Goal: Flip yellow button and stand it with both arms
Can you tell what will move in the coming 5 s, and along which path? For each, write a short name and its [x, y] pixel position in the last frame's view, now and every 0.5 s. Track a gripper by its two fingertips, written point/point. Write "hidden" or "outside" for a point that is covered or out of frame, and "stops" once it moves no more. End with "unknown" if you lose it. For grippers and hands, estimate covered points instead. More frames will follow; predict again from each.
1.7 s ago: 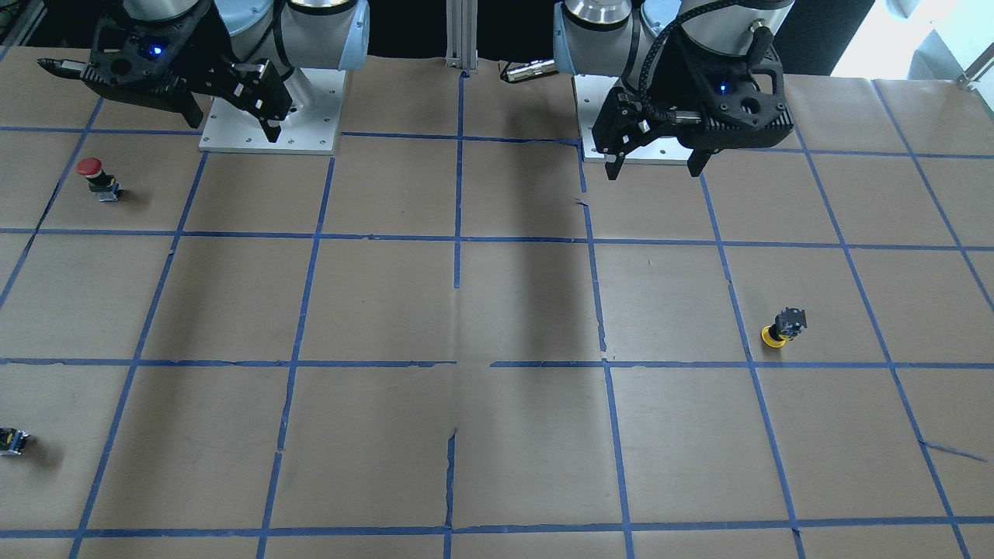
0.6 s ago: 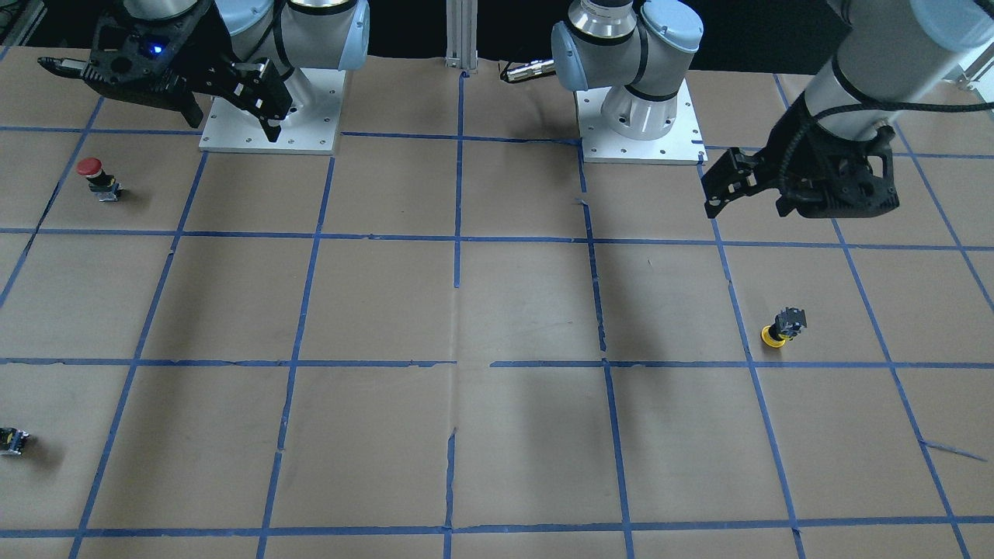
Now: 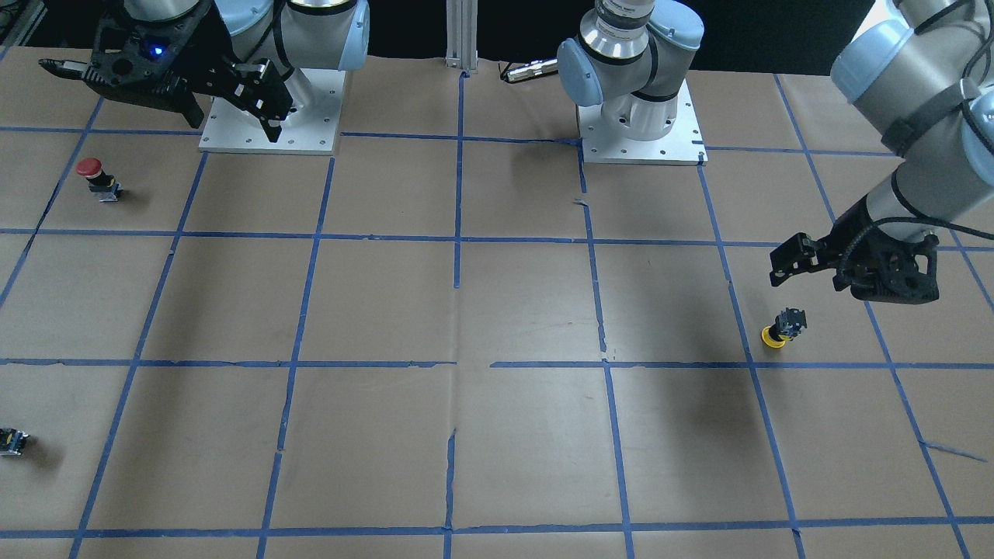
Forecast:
yellow push button: [784, 328] [784, 328] [784, 328] [732, 322] [626, 311] [520, 300] [414, 221] [375, 182] [355, 157] [344, 142] [344, 142]
robot's left gripper: [831, 287]/[773, 283] [812, 330]/[761, 323] [800, 332]/[764, 324] [792, 329]/[774, 325] [687, 334]/[674, 327] [538, 306]/[531, 294] [422, 229]/[421, 212] [374, 181]/[377, 159] [351, 154]/[355, 131] stops
robot's right gripper: [273, 135]/[202, 122] [273, 134]/[202, 121] [275, 132]/[203, 120] [274, 130]/[203, 118] [279, 135]/[212, 118] [312, 155]/[261, 129] [306, 167]/[279, 135] [280, 171]/[272, 134] [301, 171]/[295, 131] [307, 154]/[300, 112] [314, 147]/[308, 108]

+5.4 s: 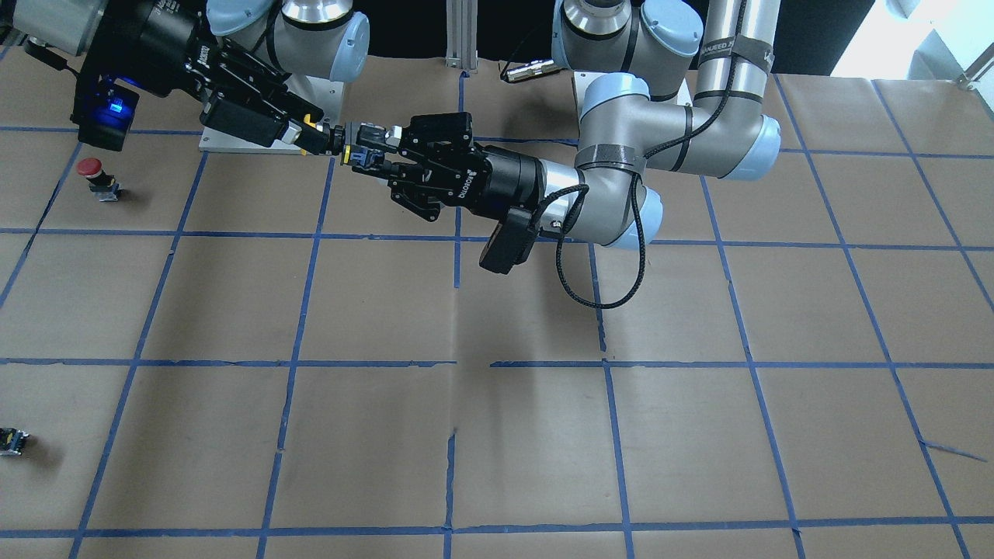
yellow push button: [345, 143] [344, 143] [329, 151] [279, 166] [202, 183] [144, 205] [101, 231] [58, 257] [52, 272] [57, 284] [58, 286]
robot's left gripper: [350, 158]/[355, 135] [350, 161]/[357, 130] [365, 178]/[369, 115] [423, 237]/[381, 182] [567, 244]/[496, 216] [694, 213]/[613, 207] [717, 213]/[636, 210] [727, 208]/[647, 206] stops
robot's right gripper: [322, 143]/[318, 116] [323, 141]/[321, 122] [316, 143]/[314, 124] [271, 160]/[264, 145] [205, 166]/[184, 159] [137, 208]/[108, 205] [90, 238]/[57, 239] [58, 250]/[26, 253] [53, 280]/[23, 282] [65, 281]/[36, 284] [59, 282]/[31, 284]

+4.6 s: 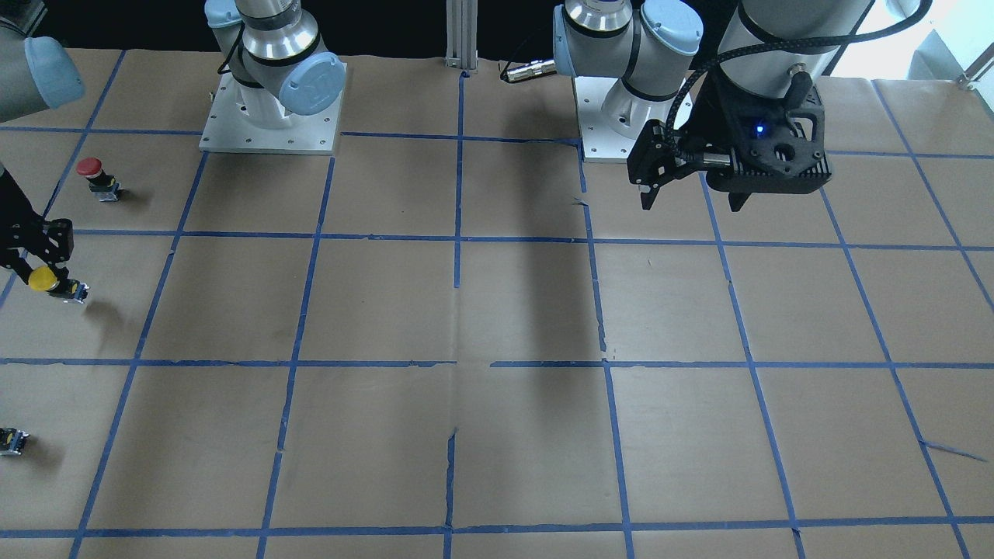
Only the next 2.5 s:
robot's right gripper: [64, 280]/[35, 283] [60, 283]/[32, 285] [68, 278]/[20, 281] [72, 244]/[9, 246] [83, 209]/[18, 206] [184, 162]/[111, 156]

